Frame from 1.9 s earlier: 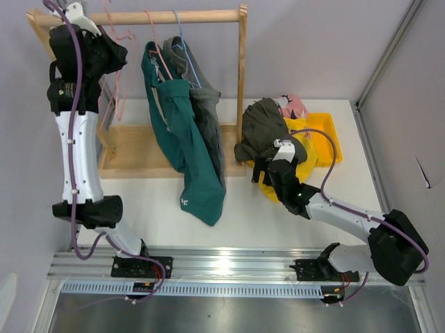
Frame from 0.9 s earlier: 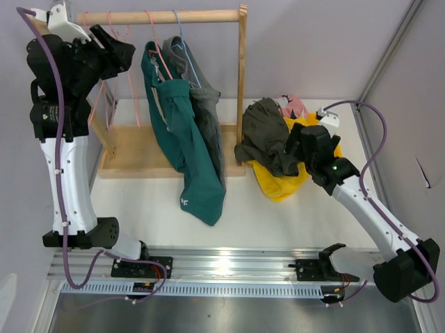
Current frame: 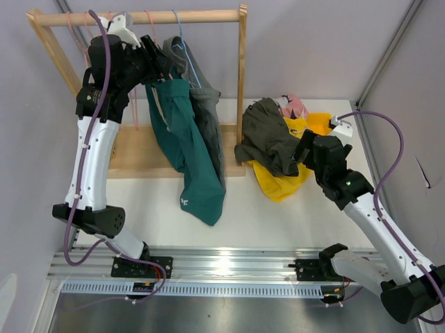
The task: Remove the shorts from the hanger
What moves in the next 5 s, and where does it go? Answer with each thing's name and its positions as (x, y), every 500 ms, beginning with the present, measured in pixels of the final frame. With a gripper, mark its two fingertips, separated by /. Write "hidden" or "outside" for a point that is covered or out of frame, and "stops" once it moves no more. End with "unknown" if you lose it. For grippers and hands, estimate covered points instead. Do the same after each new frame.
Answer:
teal shorts: (185, 139) (185, 139) (177, 134) (168, 130) (161, 130) (157, 130) (151, 133) (147, 141) (159, 139) (164, 163) (174, 176)
grey shorts: (200, 108) (200, 108) (195, 114) (195, 117) (194, 118) (194, 118) (194, 118) (194, 118) (194, 118) (196, 118) (196, 112)
pink wire hanger: (159, 61) (163, 61) (157, 56) (147, 55) (142, 57) (143, 58) (138, 63) (131, 74) (130, 87) (133, 115) (135, 93)
pink wire hanger: (127, 71) (125, 71) (124, 72) (124, 72) (122, 72) (121, 72) (120, 72) (115, 72) (117, 71) (121, 65) (120, 64)
robot's left gripper: (159, 66)/(172, 61) (173, 61)/(175, 60) (170, 57)/(170, 57) (155, 54)/(155, 54) (152, 64)/(152, 64) (152, 67)/(152, 67) (148, 61)/(148, 61) (142, 65)/(142, 65) (140, 63)/(140, 63) (145, 105)/(145, 105) (137, 82)/(137, 82)
robot's right gripper: (299, 147)/(324, 156) (298, 151)/(323, 160) (276, 149)/(303, 151) (185, 139)/(215, 124) (144, 150)/(172, 134) (135, 153)/(161, 139) (143, 148)/(143, 148) (148, 177)/(149, 177) (158, 202)/(158, 201) (163, 134)/(163, 134) (175, 194)/(175, 194)

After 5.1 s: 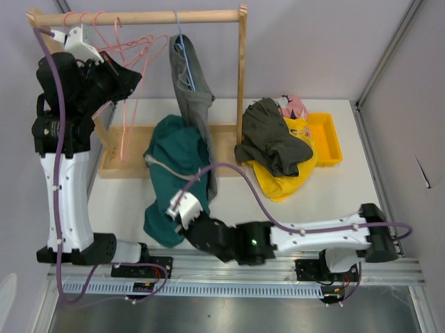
teal shorts: (176, 178) (191, 207) (235, 188) (307, 142) (314, 127) (295, 131) (287, 142) stops
grey shorts: (195, 110) (199, 110) (199, 112) (203, 116) (203, 117) (203, 117) (203, 117) (203, 117) (203, 115) (197, 98) (197, 93)
pink wire hanger: (136, 85) (145, 65) (149, 70) (151, 71) (161, 70) (158, 70) (159, 70) (153, 71) (155, 71) (158, 72) (152, 72)
robot's left gripper: (139, 75)/(139, 75) (155, 54)/(155, 54) (146, 68)/(165, 60) (138, 80)/(160, 73) (142, 89)/(163, 83) (139, 89)/(161, 84) (141, 79)/(162, 75) (179, 67)/(197, 65) (203, 57)/(207, 56) (201, 58)/(201, 58) (196, 55)/(196, 55)
robot's right gripper: (180, 216)/(180, 216) (220, 220)/(220, 220) (254, 179)/(254, 179) (346, 55)/(346, 55) outside (307, 78)/(307, 78) (281, 124)/(302, 129) (310, 107)/(337, 114) (324, 137)/(350, 144) (264, 141)/(290, 136) (164, 159)/(190, 140)

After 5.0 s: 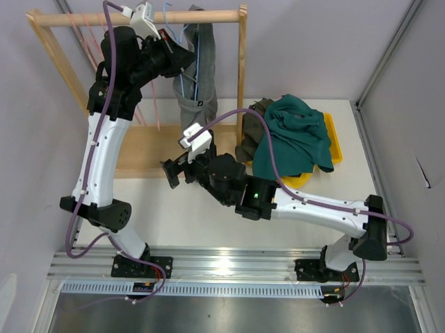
grey shorts: (197, 92) (190, 94) (189, 115) (187, 140) (203, 131) (208, 150) (214, 176) (221, 188) (232, 181) (264, 144) (298, 108)
blue wire hanger: (186, 58) (179, 60) (172, 74) (162, 90) (172, 99) (169, 114) (178, 85) (183, 71) stops
robot's left gripper: (196, 56)/(196, 56) (190, 58)/(190, 58) (185, 61)/(185, 61) (173, 66)/(173, 66) (181, 82)/(181, 82) (173, 99)/(173, 99) (181, 65)/(181, 65) (187, 55)/(187, 55) (180, 71)/(202, 68) (170, 76)/(193, 78) (170, 103)/(191, 108)
robot's right gripper: (161, 161)/(187, 142) (159, 164)/(187, 146) (168, 154)/(168, 154) (175, 213)/(175, 213) (186, 189)/(186, 189) (208, 131)/(208, 131) (210, 200)/(210, 200) (222, 214)/(222, 214) (228, 187)/(228, 187) (294, 44)/(294, 44) (311, 28)/(311, 28)

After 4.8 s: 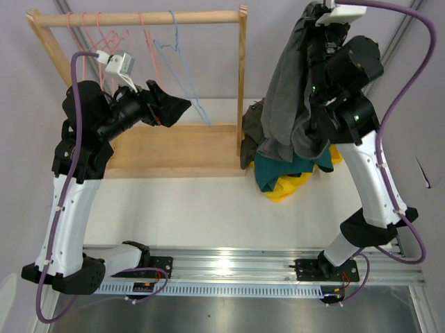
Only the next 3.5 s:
grey shorts: (298, 97) (299, 127) stops
robot's left gripper: (168, 97)/(190, 101) (171, 110)/(192, 115) (164, 114)/(185, 119) (140, 124)/(166, 126) (129, 164)/(152, 157) (122, 176)/(144, 165) (134, 167)/(157, 164) (141, 163)/(163, 163)
robot's right gripper: (314, 5)/(314, 5) (292, 111)/(292, 111) (276, 127)/(296, 131) (302, 107)/(330, 111) (266, 177)/(288, 171) (251, 193)/(272, 183) (247, 196)/(268, 184) (243, 181)/(266, 171)

